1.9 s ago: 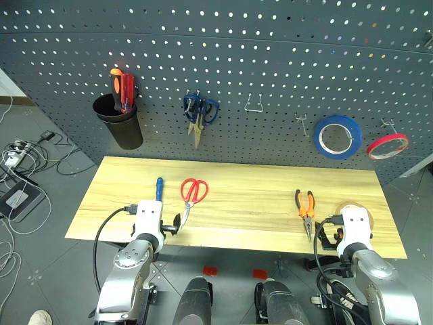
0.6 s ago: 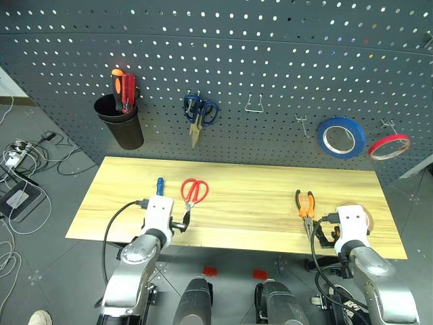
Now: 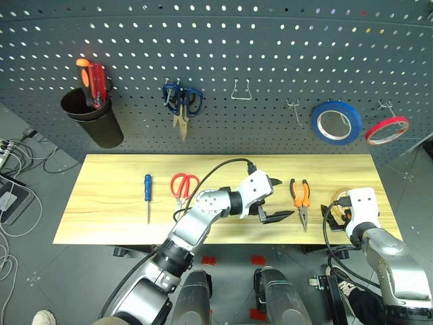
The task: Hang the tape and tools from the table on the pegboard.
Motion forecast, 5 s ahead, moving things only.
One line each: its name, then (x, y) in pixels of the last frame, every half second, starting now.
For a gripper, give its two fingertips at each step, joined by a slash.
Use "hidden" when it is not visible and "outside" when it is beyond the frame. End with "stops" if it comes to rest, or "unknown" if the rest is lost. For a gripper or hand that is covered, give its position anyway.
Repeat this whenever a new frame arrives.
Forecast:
yellow tape roll: (350, 205) (353, 193) (354, 189) (345, 187) (335, 174) (311, 133) (299, 136) (298, 135) (297, 133) (300, 127) (304, 120)
orange-handled pliers: (301, 201) (303, 189) (304, 187) (304, 186) (304, 192) (304, 203) (304, 206) (304, 206) (304, 205) (303, 200) (304, 195)
red-handled scissors: (183, 193) (177, 183) (176, 181) (176, 181) (179, 185) (185, 191) (188, 194) (187, 194) (186, 194) (184, 190) (183, 186)
blue screwdriver: (148, 194) (139, 184) (137, 181) (137, 182) (143, 185) (151, 191) (154, 193) (153, 194) (152, 194) (149, 191) (146, 187)
left gripper: (282, 182)/(295, 212) (298, 184)/(304, 215) (308, 173)/(315, 206) (294, 170)/(304, 202) (267, 159)/(283, 187) (244, 140)/(267, 164) (251, 135)/(272, 161) (246, 152)/(264, 179) (241, 170)/(256, 197) (244, 177)/(257, 206) (249, 179)/(261, 209)
right gripper: (321, 204)/(354, 203) (321, 194)/(346, 192) (329, 188)/(338, 188) (322, 192)/(331, 190) (309, 185)/(318, 181) (284, 152)/(294, 145) (279, 154)/(290, 149) (285, 167)/(304, 164) (292, 180)/(318, 178) (293, 190)/(321, 188) (296, 192)/(313, 190)

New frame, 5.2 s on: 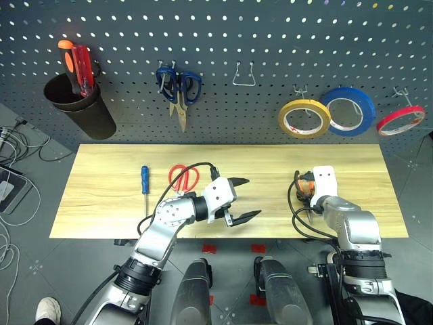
yellow tape roll: (304, 118) (299, 118) (291, 124) (307, 133) (313, 135) (315, 135) (313, 135) (309, 135) (311, 128) (311, 121) (305, 117)
orange-handled pliers: (304, 194) (300, 192) (262, 167) (245, 81) (251, 44) (261, 50) (267, 84) (263, 83) (260, 72) (258, 62) (253, 56)
red-handled scissors: (182, 186) (181, 186) (180, 191) (190, 192) (194, 192) (194, 191) (195, 191) (193, 192) (190, 187) (187, 184) (185, 184)
blue screwdriver: (145, 186) (144, 187) (144, 192) (155, 190) hidden hidden hidden (158, 189) (154, 185) (150, 182) (145, 182)
left gripper: (250, 181)/(262, 211) (254, 181)/(266, 213) (225, 163)/(247, 188) (204, 137)/(234, 155) (203, 121)/(236, 134) (209, 116)/(242, 127) (209, 118)/(243, 130) (207, 137)/(237, 154) (183, 182)/(211, 198) (167, 189)/(197, 202) (163, 174)/(198, 181)
right gripper: (298, 192)/(309, 190) (296, 191)/(307, 190) (255, 172)/(270, 162) (233, 93)/(257, 81) (236, 57)/(263, 45) (245, 60)/(273, 49) (249, 89)/(285, 78) (259, 119)/(293, 107) (237, 168)/(266, 151) (229, 196)/(251, 172) (237, 207)/(253, 178)

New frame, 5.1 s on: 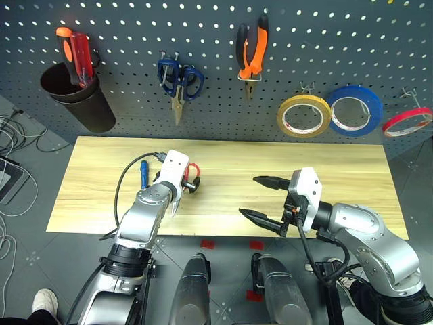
yellow tape roll: (304, 116) (310, 114) (311, 110) (312, 109) (312, 110) (312, 118) (308, 127) (304, 130) (302, 130) (302, 130) (308, 122)
orange-handled pliers: (252, 55) (255, 50) (257, 44) (256, 41) (257, 43) (258, 56) (257, 72) (256, 77) (256, 77) (255, 77) (257, 64)
red-handled scissors: (184, 184) (183, 180) (182, 178) (182, 177) (187, 172) (199, 154) (200, 129) (190, 117) (189, 112) (190, 107) (186, 95)
blue screwdriver: (144, 181) (145, 179) (144, 176) (143, 176) (144, 177) (148, 181) (151, 186) hidden hidden (152, 189) (149, 183)
left gripper: (162, 171)/(198, 177) (152, 186)/(190, 192) (155, 186)/(187, 190) (167, 184)/(185, 186) (179, 181)/(186, 183) (186, 163)/(196, 169) (184, 138)/(197, 147) (176, 128)/(189, 135) (169, 130)/(192, 141) (144, 159)/(179, 167) (121, 175)/(160, 178)
right gripper: (239, 209)/(253, 179) (240, 208)/(254, 177) (239, 208)/(254, 177) (239, 203)/(255, 173) (243, 192)/(260, 165) (249, 179)/(269, 153) (251, 172)/(273, 146) (252, 168)/(273, 142) (253, 170)/(274, 145) (244, 183)/(263, 154) (230, 191)/(245, 157)

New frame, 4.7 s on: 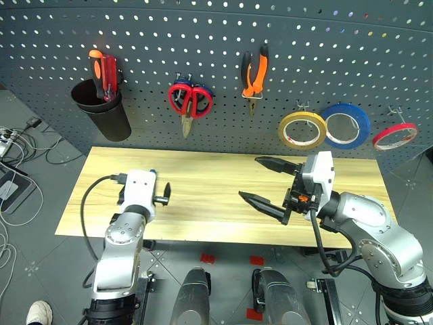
yellow tape roll: (302, 130) (311, 117) (314, 112) (316, 109) (316, 108) (314, 120) (319, 125) (318, 126) (315, 128) (313, 130) (311, 131)
orange-handled pliers: (254, 77) (259, 56) (261, 47) (262, 41) (262, 38) (263, 59) (269, 65) (270, 67) (268, 70) (267, 74) (267, 78)
red-handled scissors: (189, 106) (184, 88) (182, 81) (180, 77) (179, 75) (187, 90) (196, 92) (198, 95) (198, 97) (199, 99) (200, 102)
blue screwdriver: (152, 189) (148, 179) (150, 173) (154, 168) (164, 159) (155, 108) (103, 24) (84, 34) (91, 53) (98, 72) (105, 85)
left gripper: (129, 179)/(168, 182) (116, 173)/(155, 175) (126, 170)/(155, 172) (141, 168)/(158, 170) (160, 162)/(167, 165) (149, 107)/(160, 112) (94, 20)/(111, 26) (82, 38)/(99, 41) (114, 80)/(140, 85) (146, 123)/(181, 129) (166, 156)/(206, 161)
right gripper: (238, 192)/(254, 158) (224, 190)/(239, 156) (224, 187)/(240, 154) (228, 184)/(244, 154) (236, 180)/(254, 152) (234, 150)/(258, 123) (227, 130)/(252, 103) (230, 133)/(255, 108) (249, 144)/(277, 124) (269, 155)/(300, 140) (290, 168)/(323, 159)

